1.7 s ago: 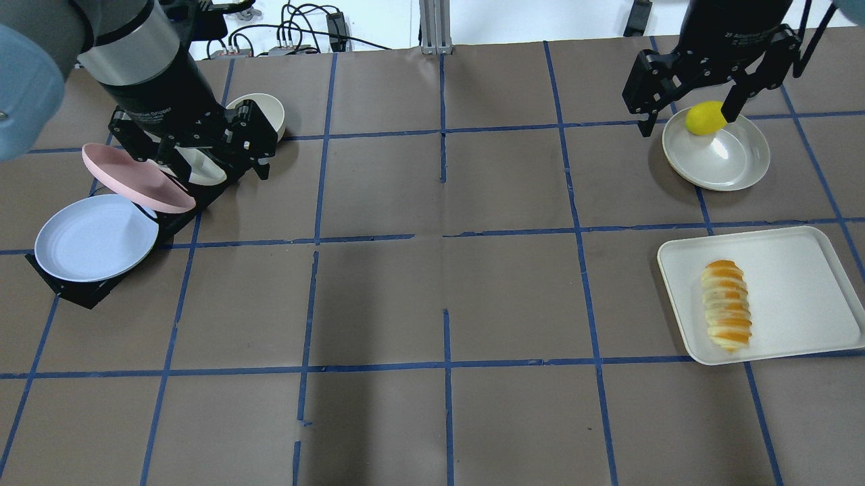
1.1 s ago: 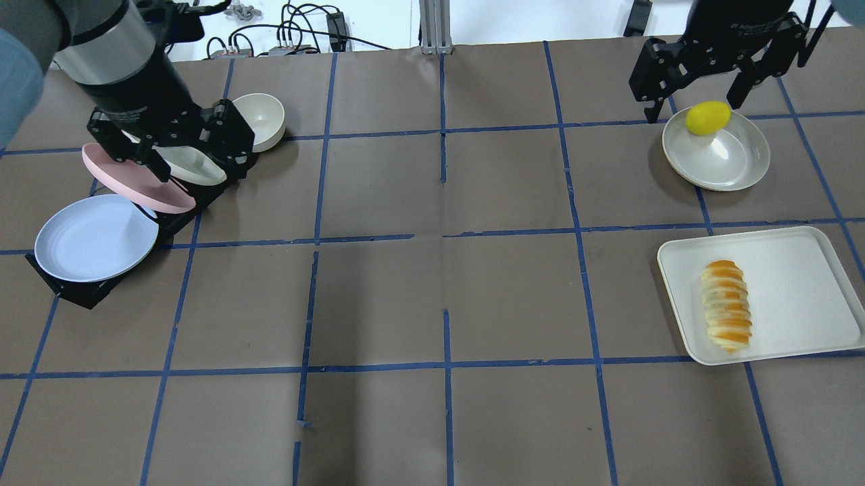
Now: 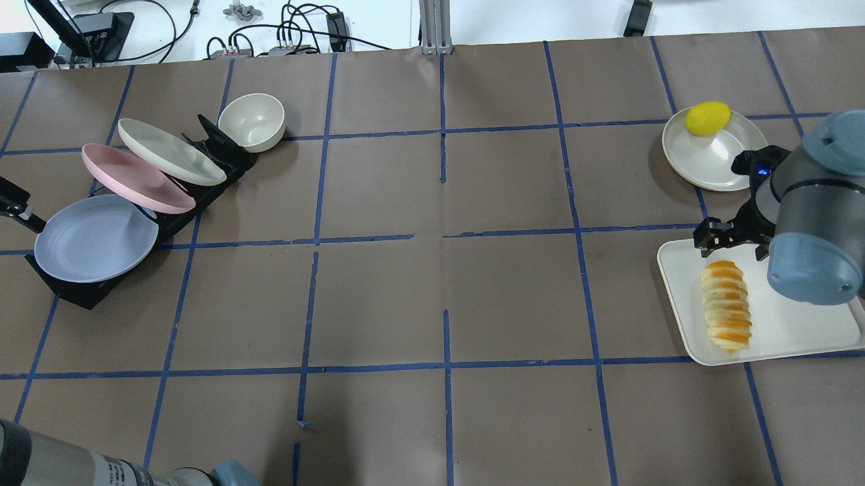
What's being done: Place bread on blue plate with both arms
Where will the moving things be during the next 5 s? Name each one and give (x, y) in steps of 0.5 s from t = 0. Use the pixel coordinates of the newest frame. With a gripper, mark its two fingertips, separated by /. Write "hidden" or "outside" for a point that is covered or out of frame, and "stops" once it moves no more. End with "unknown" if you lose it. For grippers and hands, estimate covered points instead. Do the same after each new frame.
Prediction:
blue plate: (96, 238) (96, 238) (96, 238) (96, 238) (93, 239) (76, 233) (78, 225) (113, 219) (231, 217) (314, 210) (396, 203)
golden ridged bread: (726, 305) (725, 305) (724, 306) (724, 306) (757, 276) (789, 192) (742, 125) (651, 90) (618, 107) stops
robot's left gripper: outside/(43, 227) (23, 235)/(58, 219) (54, 228)/(85, 214) (66, 233)/(79, 228) (63, 230)/(67, 228) (42, 223)/(45, 222) (22, 211)/(26, 209) (61, 207)/(67, 205) (183, 200)/(189, 198) (309, 185)/(315, 184) (386, 187)/(391, 186)
robot's right gripper: (706, 250)/(757, 253) (701, 277)/(749, 281) (695, 303)/(741, 307) (706, 307)/(732, 308) (744, 281)/(754, 282) (800, 194)/(809, 193) (725, 105)/(734, 104) (639, 89)/(648, 87) (609, 105)/(617, 104) stops

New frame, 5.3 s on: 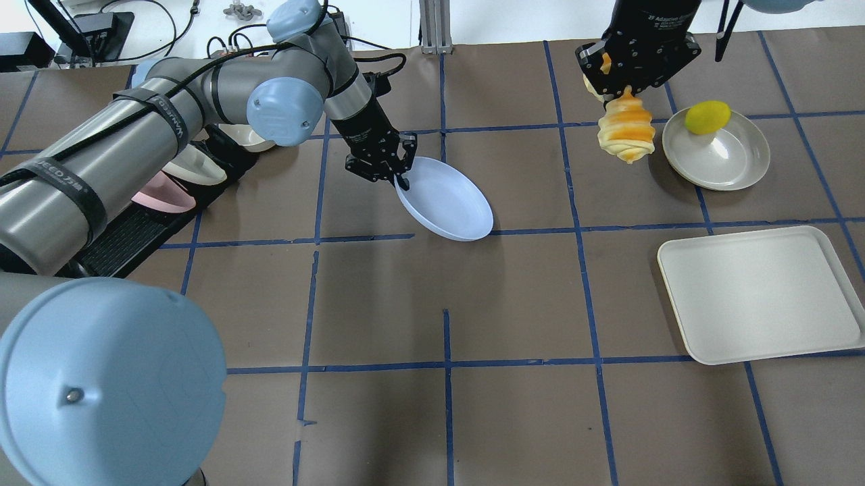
golden ridged bread: (620, 112) (616, 122) (603, 134) (524, 180) (470, 206) (454, 202) (445, 200) (447, 206) (426, 204) stops
robot's left gripper: (402, 188)/(407, 186) (400, 182)/(414, 178) (315, 165)/(366, 154) (232, 161)/(297, 153) (216, 175)/(284, 169) (213, 173)/(282, 168) stops
robot's right gripper: (610, 112)/(619, 111) (610, 118)/(619, 117) (592, 133)/(601, 132) (519, 173)/(526, 172) (460, 204)/(466, 203) (440, 200)/(446, 199) (439, 197)/(448, 195) (427, 202)/(462, 190) (423, 202)/(467, 187) (474, 156)/(525, 142) (588, 108)/(653, 99)

